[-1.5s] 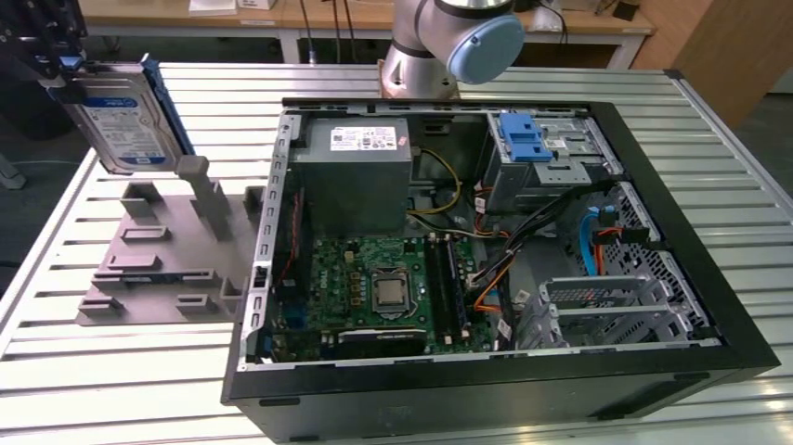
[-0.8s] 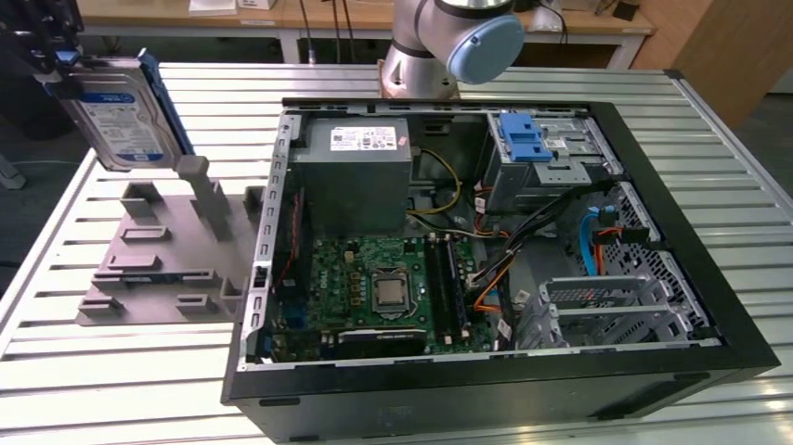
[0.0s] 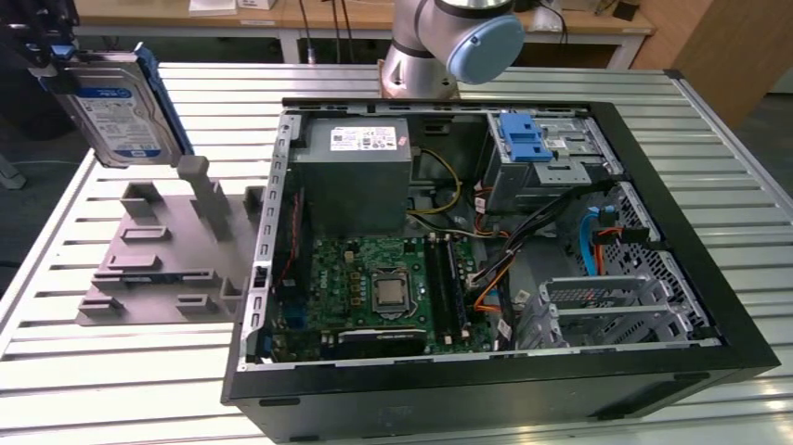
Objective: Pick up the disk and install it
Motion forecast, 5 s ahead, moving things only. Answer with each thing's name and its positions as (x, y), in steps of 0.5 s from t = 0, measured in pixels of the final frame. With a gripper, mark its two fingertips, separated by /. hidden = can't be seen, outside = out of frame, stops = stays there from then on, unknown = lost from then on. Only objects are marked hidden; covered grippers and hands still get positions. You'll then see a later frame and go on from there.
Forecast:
hard disk in blue caddy: (121, 108) (120, 105) (119, 102) (118, 99) (117, 97) (116, 96) (116, 96) (116, 95) (115, 94) (113, 89) (111, 84)
gripper: (83, 78)/(72, 92) (81, 75)/(70, 89) (78, 71)/(67, 85) (76, 68)/(64, 82) (75, 65)/(63, 80) (74, 65)/(63, 79) (74, 65)/(62, 79) (74, 65)/(62, 79) (72, 61)/(60, 76) (69, 56)/(57, 71) (65, 51)/(53, 65)

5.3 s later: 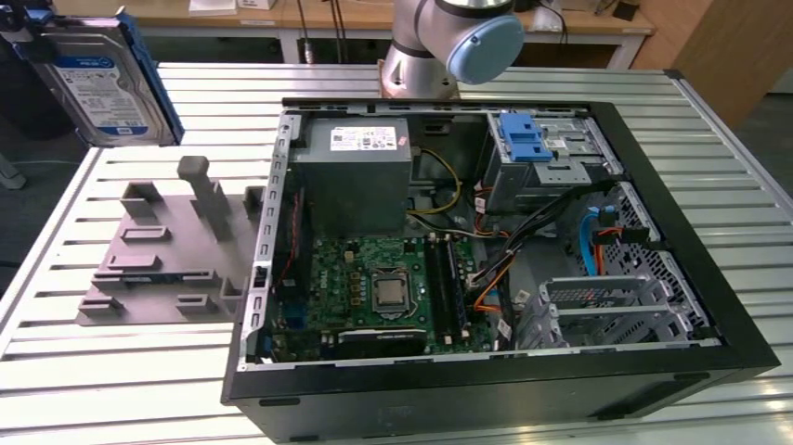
hard disk in blue caddy: (109, 80) (108, 80) (107, 77) (103, 73) (101, 69) (99, 66) (96, 63) (94, 61) (91, 56) (87, 51) (83, 46)
gripper: (63, 47)/(51, 61) (63, 46)/(50, 60) (62, 45)/(49, 59) (58, 39)/(45, 53) (54, 31)/(40, 45) (50, 25)/(36, 39) (49, 24)/(35, 38) (48, 25)/(34, 39) (46, 25)/(32, 39) (40, 16)/(26, 29) (33, 5)/(18, 18)

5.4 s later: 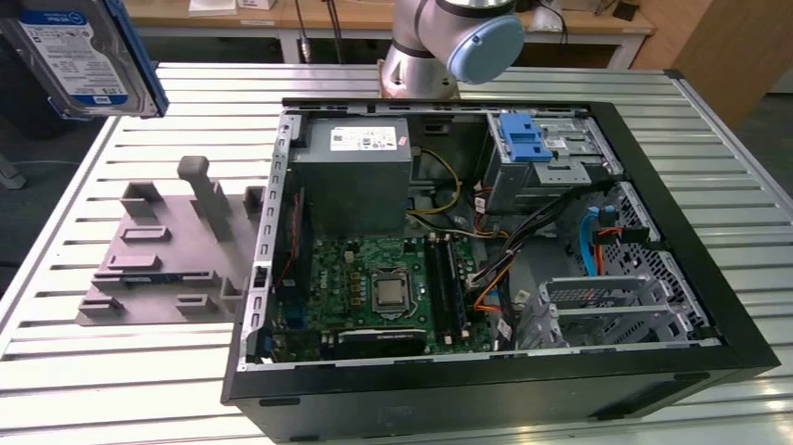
hard disk in blue caddy: (81, 42) (78, 45) (75, 50) (72, 54) (76, 57) (81, 59) (87, 60) (94, 61) (102, 62) (106, 61) (110, 60)
gripper: (32, 3)/(16, 17) (28, 6)/(12, 20) (24, 10)/(7, 24) (20, 14)/(4, 29) (24, 17)/(8, 32) (30, 19)/(13, 34) (37, 20)/(21, 35) (45, 20)/(30, 36) (54, 21)/(39, 36) stops

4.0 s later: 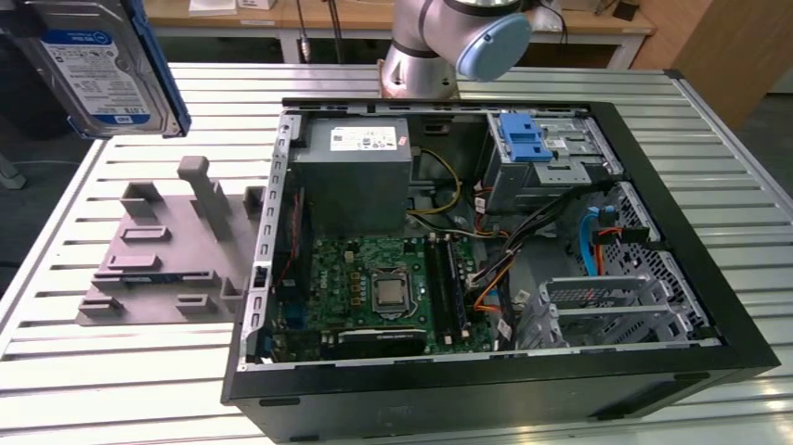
hard disk in blue caddy: (102, 62) (106, 61) (110, 60) (115, 59) (121, 58) (128, 58) (136, 58) (144, 58) stops
gripper: (54, 21)/(39, 36) (59, 21)/(45, 36) (58, 16)/(43, 31) (64, 15)/(49, 30) (74, 16)/(59, 31) (81, 16)/(67, 31) (89, 16)/(75, 31) (96, 16)/(83, 31) stops

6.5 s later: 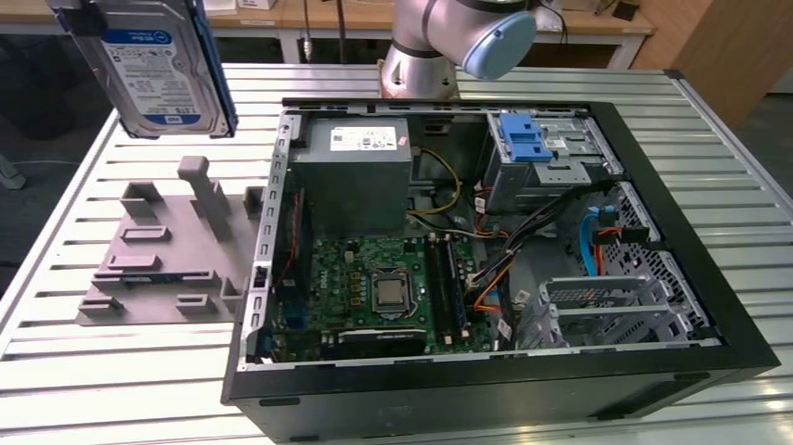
hard disk in blue caddy: (157, 63) (166, 66) (175, 68) (183, 70) (191, 73) (201, 76) (211, 78) (220, 80) (230, 82) (240, 84) (251, 86)
gripper: (112, 20)/(99, 35) (120, 22)/(108, 38) (128, 25)/(116, 40) (136, 28)/(125, 43) (145, 30)/(134, 46) (155, 32)/(145, 49) (166, 35)/(155, 51) (176, 37)/(166, 53) (187, 39)/(178, 56) (198, 41)/(189, 58) (209, 43)/(201, 60)

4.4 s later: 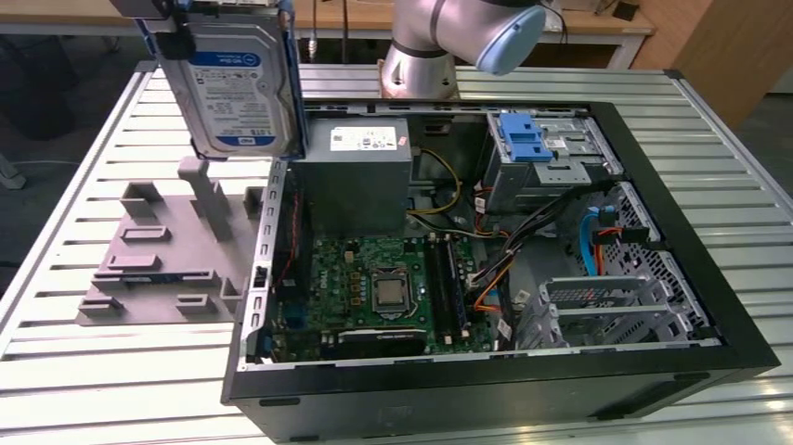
hard disk in blue caddy: (238, 84) (249, 85) (259, 87) (270, 88) (280, 88) (291, 88) (304, 88) (316, 88) (328, 88) (339, 88) (351, 88)
gripper: (196, 41)/(187, 58) (207, 43)/(199, 60) (219, 45)/(211, 62) (230, 46)/(223, 63) (239, 46)/(233, 63) (253, 47)/(247, 64) (265, 47)/(260, 64) (277, 47)/(273, 64) (289, 47)/(285, 64) (300, 47)/(297, 64) (313, 47)/(311, 64)

